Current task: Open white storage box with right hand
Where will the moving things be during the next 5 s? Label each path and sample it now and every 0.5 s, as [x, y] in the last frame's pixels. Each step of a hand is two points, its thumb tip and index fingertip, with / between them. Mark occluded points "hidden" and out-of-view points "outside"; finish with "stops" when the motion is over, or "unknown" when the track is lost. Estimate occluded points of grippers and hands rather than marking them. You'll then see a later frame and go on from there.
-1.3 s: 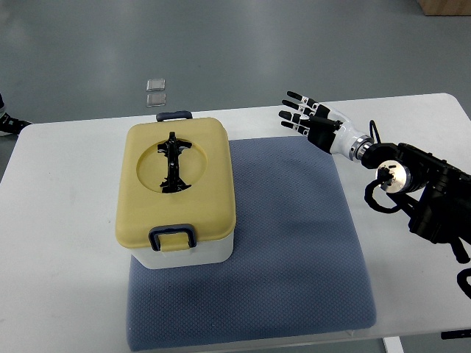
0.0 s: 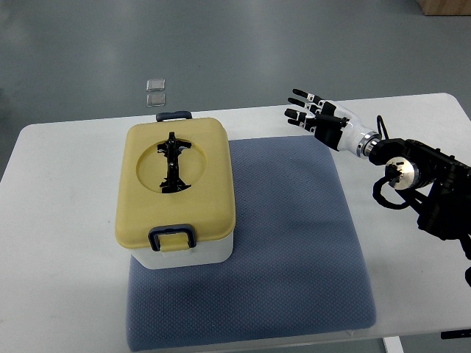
yellow box lid with black handle: [176, 182] [176, 182] [176, 182] [176, 182] [176, 182] [176, 182] [176, 182] [176, 182] [176, 182] [180, 144] [210, 107]
white five-fingered robot hand: [286, 113]/[293, 91] [280, 109]/[278, 66] [255, 117]/[220, 68] [212, 131]/[147, 94] [196, 150]/[122, 130] [194, 166]/[122, 156] [193, 164]/[121, 154] [189, 165]/[146, 165] [182, 158]/[162, 167] [193, 110]/[172, 114] [227, 65]/[205, 66]

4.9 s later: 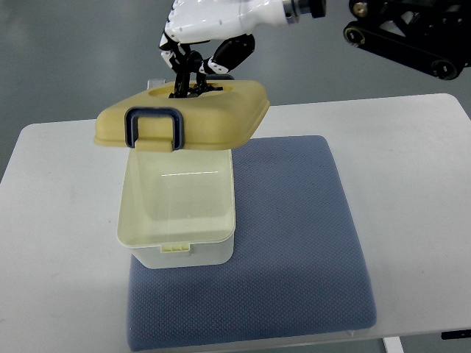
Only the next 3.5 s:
yellow box lid with black handle: [184, 113] [322, 80] [320, 135] [316, 184] [309, 202] [309, 207] stops
white five-fingered robot hand: [202, 70]/[179, 71] [331, 46]/[316, 44] [336, 105]/[319, 102] [337, 157]/[314, 151] [327, 177]/[283, 159] [332, 175]/[276, 133] [327, 126]/[294, 75] [312, 71]/[309, 21]

